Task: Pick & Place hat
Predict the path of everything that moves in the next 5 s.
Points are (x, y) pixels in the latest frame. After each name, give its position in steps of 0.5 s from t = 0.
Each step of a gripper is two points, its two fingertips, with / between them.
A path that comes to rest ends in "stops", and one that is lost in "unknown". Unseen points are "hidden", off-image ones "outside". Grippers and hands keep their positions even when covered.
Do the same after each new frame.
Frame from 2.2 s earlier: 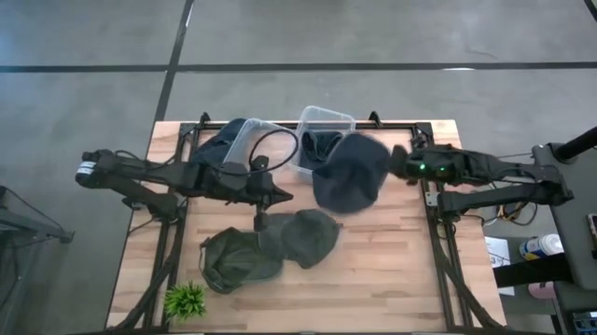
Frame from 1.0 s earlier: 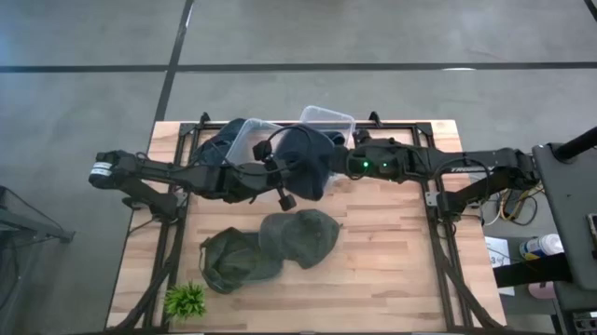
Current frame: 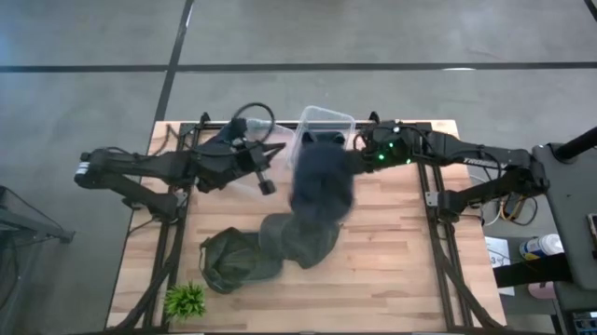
navy baseball cap: (322, 183) (353, 249) (352, 250) (351, 251) (349, 251) (348, 256) (338, 262) (336, 230) (334, 198) (332, 166) (330, 164)
robot's left gripper: (283, 143)/(283, 143) (297, 202)/(297, 202) (312, 213)/(311, 217) (320, 220)/(320, 224) (323, 223)/(324, 227) (325, 236)/(325, 237) (317, 238)/(317, 239) (314, 197)/(314, 197) (307, 178)/(307, 178) (307, 171)/(307, 171) (305, 168)/(305, 168)
robot's right gripper: (339, 168)/(339, 168) (346, 222)/(346, 222) (343, 227)/(343, 227) (343, 225)/(343, 225) (344, 228)/(344, 228) (342, 228)/(342, 227) (349, 219)/(350, 215) (385, 223)/(388, 218) (377, 181)/(380, 179) (354, 168)/(354, 167) (326, 168)/(326, 168)

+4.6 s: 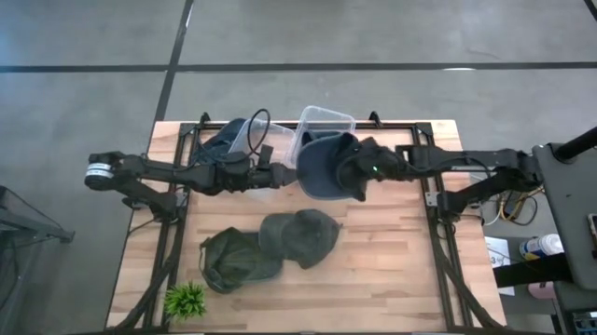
navy baseball cap: (331, 166) (329, 164) (324, 154) (323, 152) (322, 151) (323, 140) (322, 103) (319, 91) (326, 100) (327, 114) (324, 133)
robot's left gripper: (307, 171)/(307, 171) (305, 166)/(305, 166) (303, 159)/(303, 159) (304, 153)/(305, 153) (304, 155)/(304, 155) (297, 142)/(297, 142) (295, 118)/(295, 118) (292, 108)/(292, 108) (304, 114)/(304, 114) (301, 141)/(304, 141) (279, 149)/(282, 153)
robot's right gripper: (344, 166)/(345, 166) (324, 169)/(324, 169) (342, 160)/(343, 160) (342, 163)/(342, 163) (320, 169)/(320, 169) (344, 143)/(345, 143) (319, 155)/(321, 154) (314, 126)/(322, 128) (313, 121)/(317, 124) (328, 123)/(329, 123) (327, 152)/(328, 152)

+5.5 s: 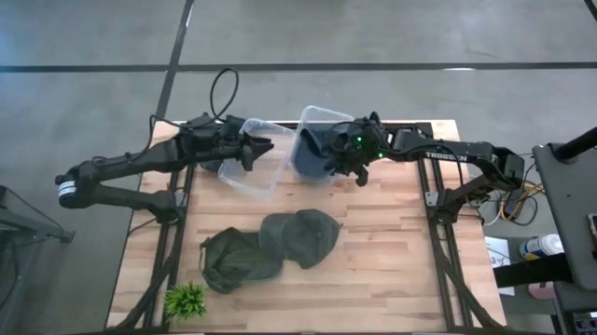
navy baseball cap: (320, 152) (315, 150) (310, 149) (305, 149) (309, 156) (309, 159) (309, 159) (310, 159) (309, 158) (307, 157) (309, 150)
robot's right gripper: (324, 168)/(325, 169) (324, 159)/(328, 163) (317, 171)/(318, 172) (311, 173)/(312, 173) (314, 178)/(315, 179) (321, 177)/(327, 181) (328, 179)/(329, 175) (332, 179)/(332, 173) (323, 187)/(320, 177) (318, 181)/(315, 173) (310, 169)/(310, 168)

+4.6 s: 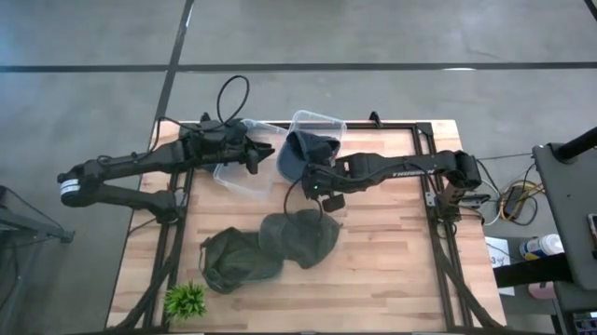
navy baseball cap: (307, 156) (310, 149) (316, 148) (329, 151) (342, 157) (343, 157) (343, 157) (349, 157) (358, 156) stops
clear plastic bin: (313, 150) (313, 150) (319, 147) (332, 149) (342, 154) (344, 155) (344, 155) (350, 155) (359, 154) stops
clear plastic bin: (253, 158) (253, 158) (253, 158) (253, 158) (253, 158) (253, 158) (256, 158) (273, 158) (300, 157) (305, 156) (305, 156)
robot's left gripper: (271, 146)/(274, 150) (271, 146)/(274, 150) (270, 148)/(274, 151) (270, 148)/(274, 151) (270, 148)/(274, 151) (268, 151)/(272, 155) (266, 167)/(270, 172) (299, 153)/(303, 158) (322, 148)/(325, 154) (261, 141)/(264, 148) (242, 131)/(248, 136)
robot's right gripper: (314, 178)/(313, 173) (312, 169)/(312, 169) (316, 178)/(316, 177) (327, 168)/(326, 167) (346, 177)/(346, 175) (357, 182)/(354, 175) (355, 176)/(353, 164) (356, 178)/(356, 166) (355, 185)/(356, 173) stops

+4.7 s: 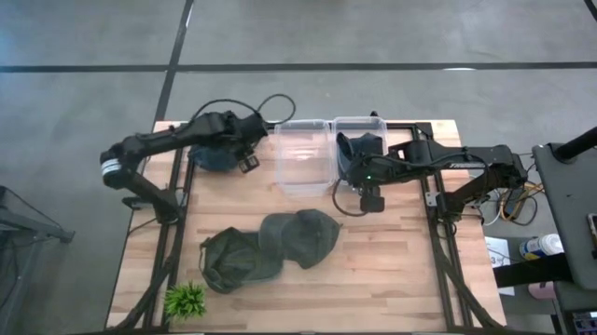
navy baseball cap: (219, 146) (217, 142) (215, 138) (214, 134) (233, 144) (253, 154) (274, 174) (289, 206) (295, 218) (298, 225) (297, 237)
robot's left gripper: (241, 140)/(245, 147) (242, 125)/(247, 130) (244, 130)/(249, 136) (244, 132)/(244, 133) (246, 114)/(246, 115) (240, 141)/(240, 142) (273, 198)/(272, 199) (279, 241)/(279, 242) (287, 252)/(287, 252) stops
robot's right gripper: (354, 185)/(354, 173) (356, 186)/(357, 174) (357, 187)/(359, 175) (358, 187)/(359, 175) (353, 167)/(356, 159) (341, 144)/(344, 139) (347, 135)/(350, 132) (334, 140)/(335, 137) (306, 147)/(306, 144) (294, 180)/(293, 177) (304, 221)/(303, 219)

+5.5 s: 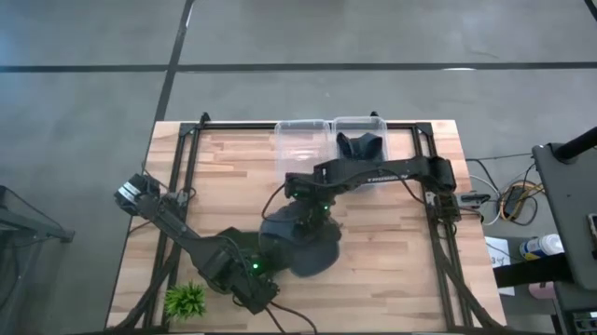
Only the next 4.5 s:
navy baseball cap: (300, 238) (301, 239) (301, 237) (304, 228) (310, 214) (315, 199) (322, 186) (329, 181) (353, 147) (359, 147)
robot's left gripper: (289, 256)/(289, 257) (289, 257)/(288, 257) (291, 254)/(290, 254) (291, 253)/(290, 254) (293, 227)/(293, 227) (304, 216)/(304, 216) (313, 206)/(313, 207) (324, 207)/(323, 208) (315, 162)/(320, 170) (298, 158)/(306, 167)
robot's right gripper: (309, 234)/(308, 232) (306, 227)/(305, 225) (295, 227)/(294, 225) (295, 220)/(294, 217) (342, 193)/(343, 189) (352, 196)/(356, 191) (349, 204)/(352, 200) (354, 186)/(354, 186) (371, 156)/(371, 156) (378, 156)/(378, 157)

